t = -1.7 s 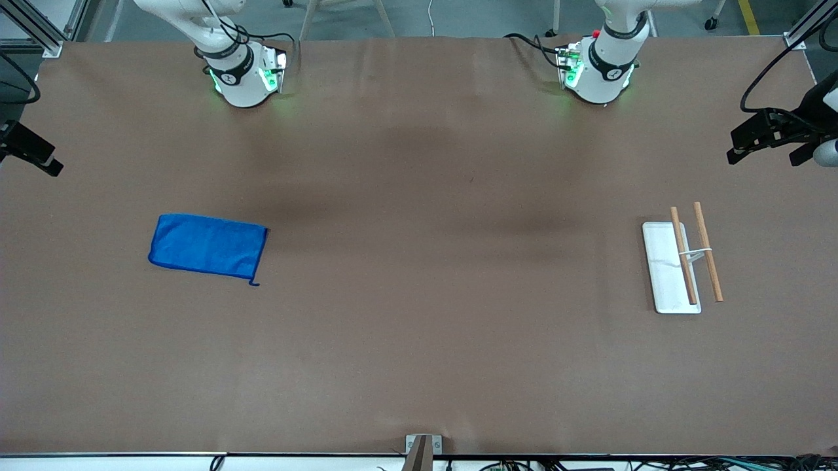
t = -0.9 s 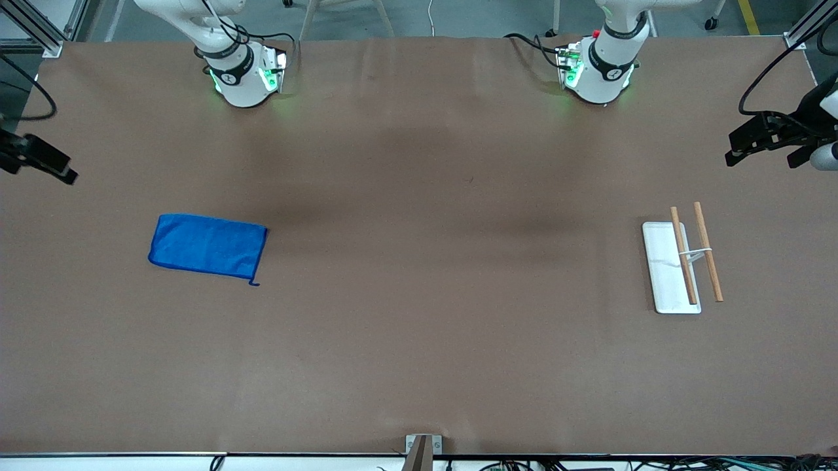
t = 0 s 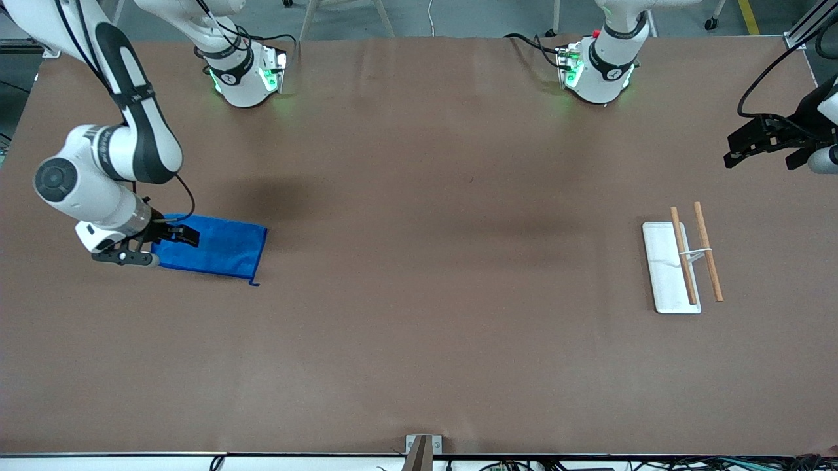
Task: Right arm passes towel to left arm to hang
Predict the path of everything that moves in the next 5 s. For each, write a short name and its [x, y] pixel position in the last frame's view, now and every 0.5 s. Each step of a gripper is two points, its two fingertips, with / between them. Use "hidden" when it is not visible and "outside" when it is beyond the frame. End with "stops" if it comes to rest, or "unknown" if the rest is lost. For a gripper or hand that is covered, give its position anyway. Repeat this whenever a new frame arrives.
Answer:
blue towel: [208, 246] [208, 246] [209, 246] [212, 246] [225, 246] [261, 245] [313, 243] [405, 229] [461, 183] [488, 151] [505, 142]
robot's left gripper: [728, 163]/[785, 165] [727, 163]/[784, 165] [727, 163]/[784, 165] [727, 164]/[783, 166] [727, 165]/[783, 166] [727, 165]/[783, 166] [707, 160]/[758, 165] [633, 152]/[668, 167] [569, 147]/[591, 166] [534, 152]/[546, 167] [520, 152]/[520, 169]
robot's right gripper: [159, 240]/[194, 243] [166, 247]/[199, 248] [178, 246]/[205, 247] [190, 247]/[198, 248] [194, 241]/[195, 241] [194, 241]/[196, 241] [298, 240]/[299, 240] [402, 223]/[403, 223] [462, 179]/[463, 178] [493, 150]/[494, 149] [513, 140]/[514, 140]

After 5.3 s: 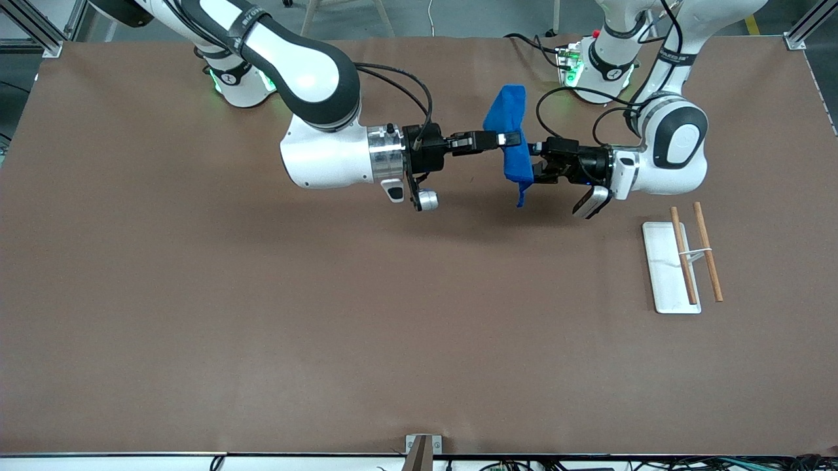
blue towel: [511, 139] [511, 142] [511, 144] [512, 146] [511, 147] [510, 152] [516, 160] [521, 169] [553, 184] [602, 203] [651, 221]
robot's left gripper: [519, 150]/[510, 169] [541, 139]/[521, 162] [536, 138]/[515, 162] [529, 146]/[508, 168] [519, 158]/[508, 171] [510, 167]/[509, 169] [513, 166]/[513, 167] [521, 169]/[521, 170] [548, 175]/[548, 176] [595, 188]/[596, 189] [654, 205]/[655, 205]
robot's right gripper: [518, 137]/[519, 137] [518, 140]/[519, 140] [518, 141]/[519, 141] [517, 146]/[518, 146] [517, 146]/[518, 146] [517, 147]/[519, 147] [506, 155]/[517, 150] [413, 210]/[442, 195] [269, 265]/[307, 259] [120, 248]/[164, 254] [20, 184]/[71, 194]

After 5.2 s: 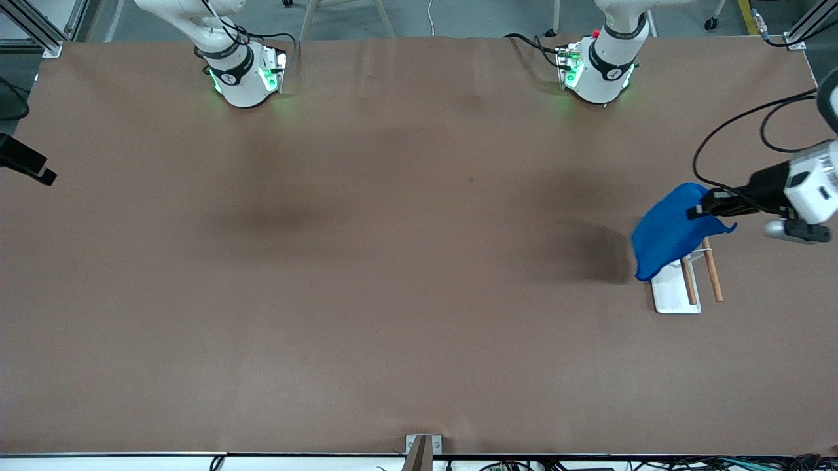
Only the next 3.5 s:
blue towel: [674, 230] [694, 238] [708, 246] [687, 252] stops
robot's left gripper: [690, 216]/[692, 216] [744, 228]/[745, 228] [750, 237]/[756, 237] [774, 240]/[802, 240] [779, 239]/[826, 243] [745, 198]/[802, 203] [764, 162]/[825, 166] [745, 159]/[803, 161]
robot's right gripper: outside/[51, 180] outside/[33, 175] stops

